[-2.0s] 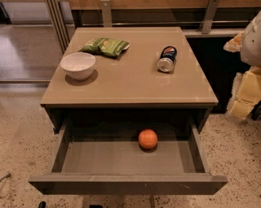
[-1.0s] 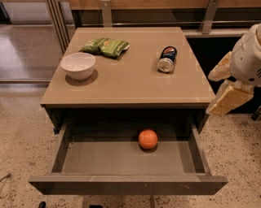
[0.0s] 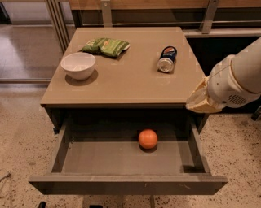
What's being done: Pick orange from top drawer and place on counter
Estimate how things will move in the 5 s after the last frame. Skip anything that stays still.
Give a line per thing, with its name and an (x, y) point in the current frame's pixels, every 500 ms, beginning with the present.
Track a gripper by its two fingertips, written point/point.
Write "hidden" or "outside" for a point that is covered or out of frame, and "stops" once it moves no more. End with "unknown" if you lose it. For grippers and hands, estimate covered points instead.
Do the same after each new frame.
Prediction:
robot gripper: (186, 107)/(187, 103) (180, 126)/(180, 122) (172, 139)/(173, 135) (170, 141)/(171, 137) (164, 147)/(165, 143) (158, 159)/(165, 132) (153, 171)/(166, 122) (151, 172)/(166, 122) (150, 171)/(165, 122) (147, 167)/(163, 120) (146, 161)/(161, 117)

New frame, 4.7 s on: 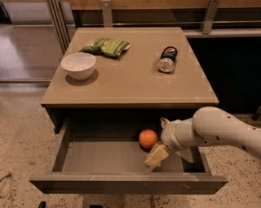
orange: (148, 139) (148, 139) (148, 139) (148, 139) (148, 139) (148, 139) (147, 140) (146, 140) (145, 137) (145, 133) (144, 129)
robot gripper: (146, 165)/(162, 119) (147, 159)/(161, 116) (147, 156)/(160, 118) (146, 157)/(160, 120) (145, 161)/(160, 121) (143, 164)/(158, 123) (141, 157)/(154, 127) (141, 151)/(151, 129) (141, 148)/(149, 126) (141, 145)/(148, 122) (140, 141)/(148, 118)

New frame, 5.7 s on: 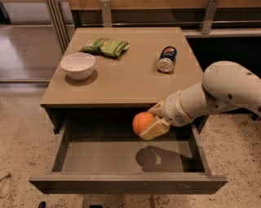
orange: (144, 124) (142, 108) (143, 103) (144, 89) (142, 79) (139, 78) stops
robot gripper: (140, 136)/(147, 112) (138, 121)/(146, 96) (139, 117)/(146, 91) (140, 102)/(148, 76) (138, 92)/(146, 66) (135, 90)/(143, 65) (133, 89)/(141, 65) (133, 90)/(141, 65) (133, 90)/(141, 65) (134, 91)/(144, 62) (137, 99)/(151, 54)

